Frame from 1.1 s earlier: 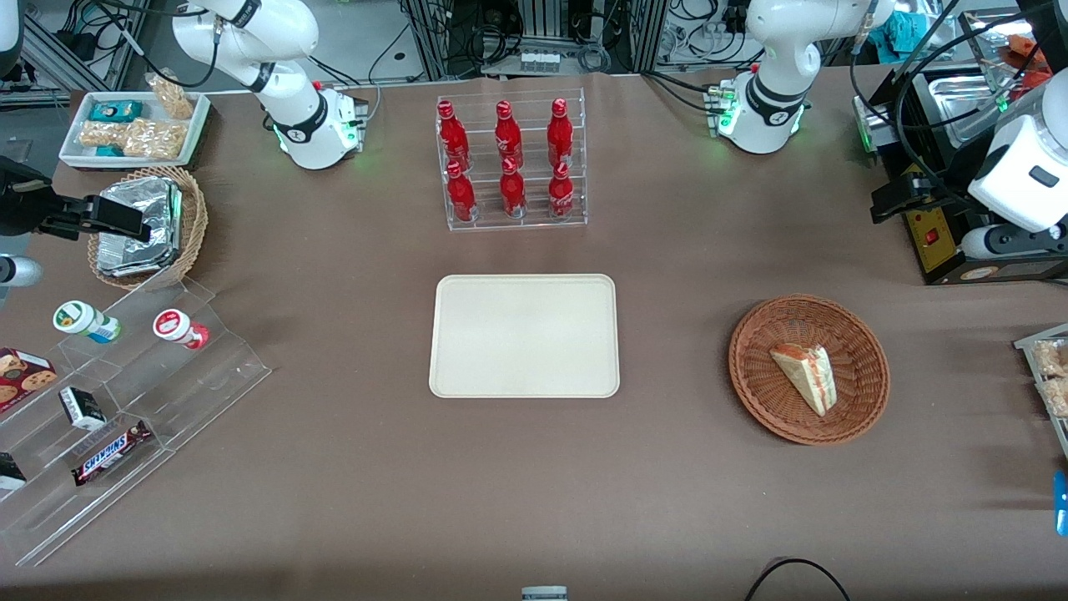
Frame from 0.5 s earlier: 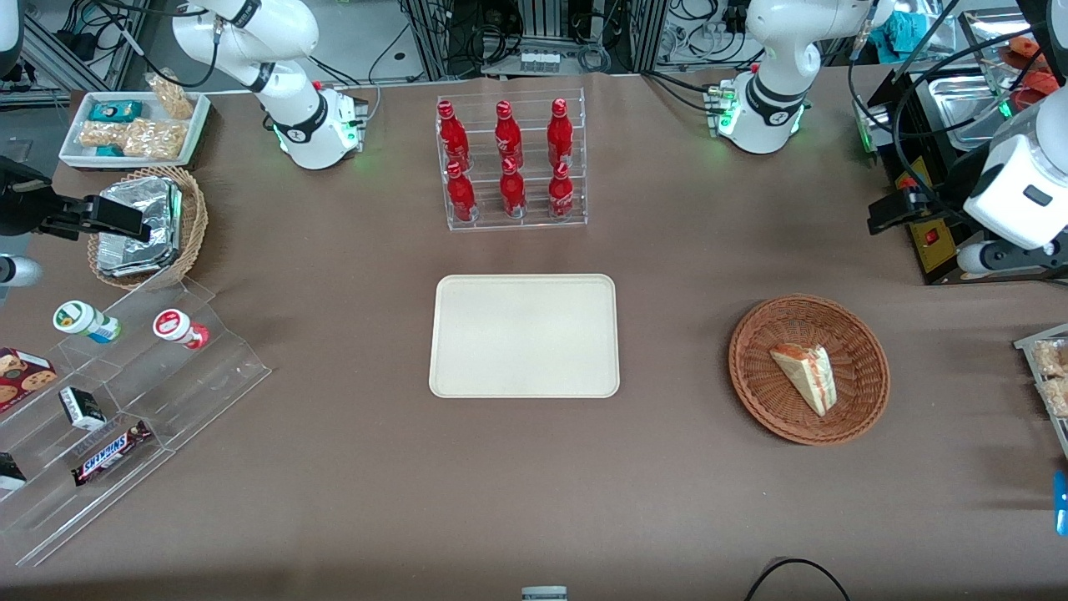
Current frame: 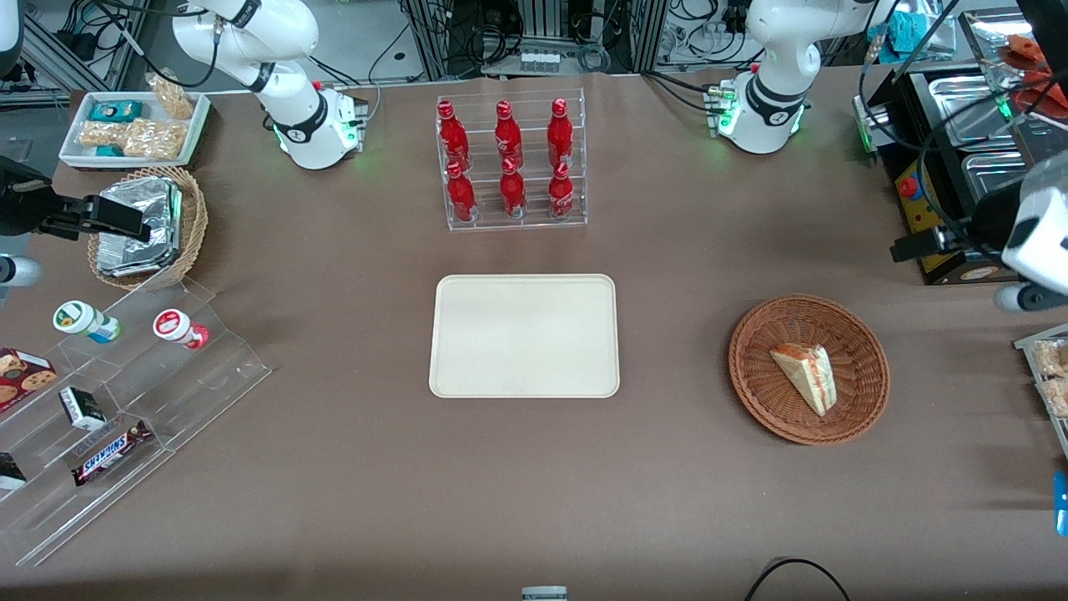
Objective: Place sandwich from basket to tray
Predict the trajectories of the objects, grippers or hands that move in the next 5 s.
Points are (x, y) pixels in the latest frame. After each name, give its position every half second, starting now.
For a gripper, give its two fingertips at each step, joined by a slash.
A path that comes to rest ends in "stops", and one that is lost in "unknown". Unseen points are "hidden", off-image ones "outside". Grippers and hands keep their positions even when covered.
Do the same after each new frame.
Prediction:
triangular sandwich: (806, 376) (806, 376) (806, 376) (806, 376) (806, 376) (806, 376) (804, 374) (742, 366) (629, 333) (559, 318) (536, 334)
gripper: (896, 253)/(959, 238) (879, 314)/(932, 297) (847, 357)/(888, 333) (810, 379)/(845, 354) (791, 380)/(825, 356) (786, 371)/(815, 348) (795, 360)/(803, 353) (745, 347)/(752, 344) (611, 288)/(620, 287) (538, 289)/(549, 287) (529, 310)/(543, 308)

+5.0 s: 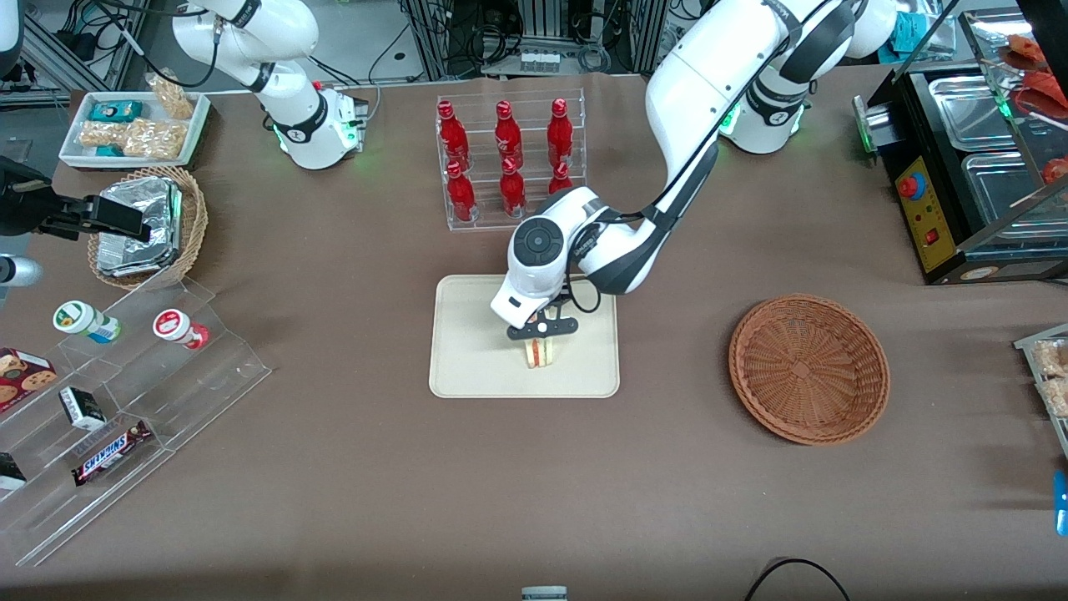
gripper: (529, 310)/(543, 308) (508, 315)/(546, 310) (552, 329)/(600, 316) (645, 293)/(700, 276) (761, 237)/(827, 226) (867, 212)/(936, 203) (856, 207)/(927, 200) (857, 179)/(928, 173) (856, 182)/(927, 175) stops

